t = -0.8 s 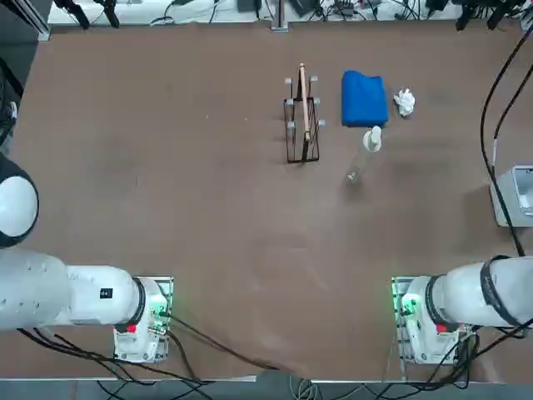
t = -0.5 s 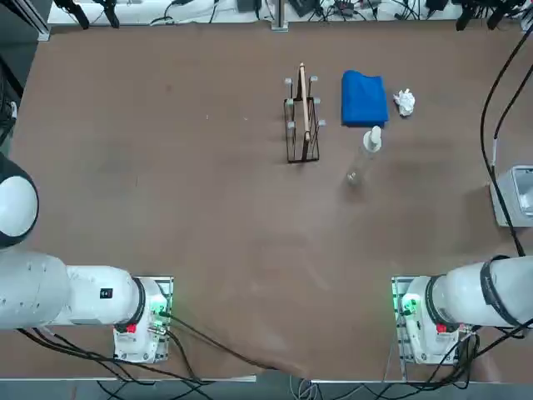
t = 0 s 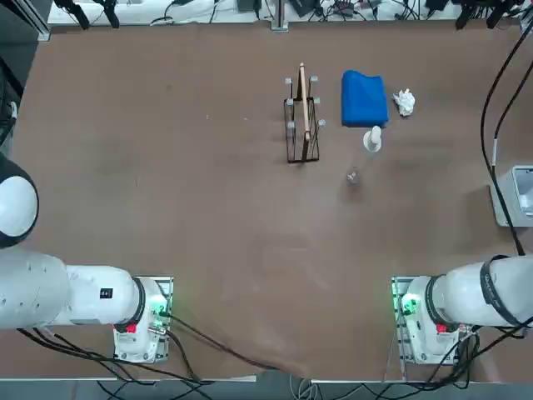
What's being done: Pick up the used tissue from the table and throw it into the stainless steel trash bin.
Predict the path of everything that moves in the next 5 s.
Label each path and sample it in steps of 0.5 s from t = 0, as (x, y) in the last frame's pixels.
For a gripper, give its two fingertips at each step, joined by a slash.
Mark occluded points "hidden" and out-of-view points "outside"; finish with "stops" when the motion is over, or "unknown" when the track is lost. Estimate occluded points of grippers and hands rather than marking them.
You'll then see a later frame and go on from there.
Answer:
crumpled white tissue: (405, 102) (405, 102) (405, 102) (405, 102) (405, 102) (405, 102) (405, 102) (406, 102) (410, 102) (446, 101) (478, 100)
right gripper: (458, 29)/(490, 28) (447, 36)/(475, 34) (431, 47)/(456, 44) (406, 73)/(428, 70) (403, 83)/(424, 79) (400, 92)/(420, 88) (398, 100)/(417, 96) (399, 104)/(414, 99) (403, 107)/(414, 101) (438, 107)/(449, 102) (470, 108)/(481, 102)

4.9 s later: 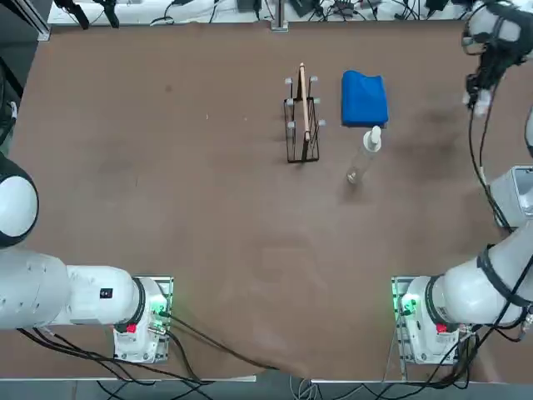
right gripper: (470, 108)/(481, 102) outside outside outside outside outside outside (481, 25)/(511, 17) (461, 17)/(492, 14) (468, 16)/(500, 15) (476, 23)/(507, 24)

